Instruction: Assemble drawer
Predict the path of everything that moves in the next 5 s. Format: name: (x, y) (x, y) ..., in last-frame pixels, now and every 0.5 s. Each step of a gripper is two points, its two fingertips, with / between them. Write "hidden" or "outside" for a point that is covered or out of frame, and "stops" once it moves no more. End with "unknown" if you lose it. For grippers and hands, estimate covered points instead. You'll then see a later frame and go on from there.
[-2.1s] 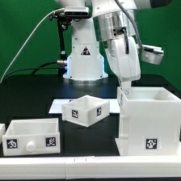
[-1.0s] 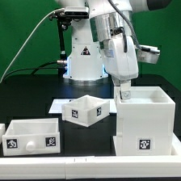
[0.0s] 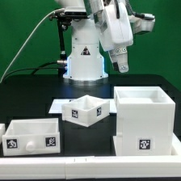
gripper: (118, 70)/(124, 71) (94, 66)/(101, 64) (90, 68)/(92, 67) (81, 75)/(87, 75) (60, 81)/(79, 78) (55, 84)/(72, 82) (56, 88)/(57, 88) (61, 89)/(52, 92) (62, 94)/(36, 100) (48, 100)/(16, 109) (37, 110)/(3, 118)

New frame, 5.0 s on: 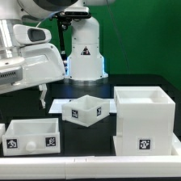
white drawer with round knob: (32, 137) (32, 137) (32, 137) (38, 134) (43, 131) (47, 129) (49, 129) (50, 129) (49, 128) (46, 127) (44, 125)
gripper: (37, 110)/(3, 118) (24, 117)/outside (33, 126)/(1, 135) (38, 131)/(7, 140) (29, 133)/(17, 137) (24, 135)/(22, 136) (24, 135)/(22, 136) (26, 135)/(25, 136) (29, 135)/(27, 136) (29, 135)/(27, 136) (32, 133)/(31, 134)

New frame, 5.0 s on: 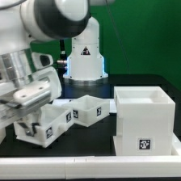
white drawer with round knob: (44, 125) (38, 122) (36, 122) (29, 122) (28, 121) (23, 123) (29, 118) (34, 119) (60, 128) (66, 133) (70, 139)
gripper: (32, 133)/(31, 134) (40, 128)/(40, 129) (40, 126)/(40, 127) (43, 122)/(44, 122) (52, 118)/(53, 118) (52, 117)/(54, 117) (46, 109)/(48, 109) (48, 112)/(49, 111) (58, 117)/(59, 116) (67, 123)/(67, 123) (68, 126)/(69, 126)

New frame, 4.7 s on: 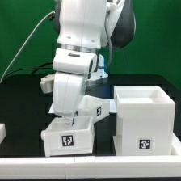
white drawer with round knob: (69, 136) (70, 141) (68, 144) (66, 145) (60, 145) (44, 145) (43, 145) (42, 145) (57, 138) (71, 131) (78, 134)
gripper: (69, 125)/(69, 124) (69, 130)/(70, 130) (66, 131)/(66, 131) (64, 135)/(68, 127) (47, 134)/(51, 123) (31, 134)/(36, 122) (33, 134)/(38, 122) (30, 135)/(34, 123) (32, 130)/(32, 128) (60, 123)/(60, 122) (61, 122)/(61, 122)

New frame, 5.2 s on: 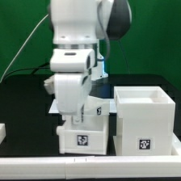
white drawer with round knob: (84, 134) (88, 135) (93, 137) (98, 138) (104, 139) (106, 139) (113, 139) (115, 140) stops
gripper: (77, 122)/(77, 122) (82, 123)/(82, 122) (90, 126)/(90, 125) (90, 126)/(90, 125) (90, 126)/(90, 125) (95, 126)/(95, 125) (99, 127)/(99, 126) (101, 128)/(101, 125) (99, 121)/(98, 109) (79, 130)/(78, 116) (56, 137)/(59, 122)

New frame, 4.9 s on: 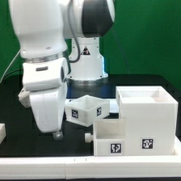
white drawer with round knob: (115, 140) (115, 140) (126, 139) (138, 139) (140, 140) (141, 140) stops
gripper: (59, 136)/(61, 121) (66, 140)/(70, 124) (93, 141)/(97, 125) (98, 141)/(102, 125) (108, 141)/(111, 125) (94, 139)/(100, 122) (85, 134)/(92, 119) (85, 135)/(93, 120) (80, 116)/(88, 105) (81, 116)/(91, 104) (77, 100)/(91, 92)

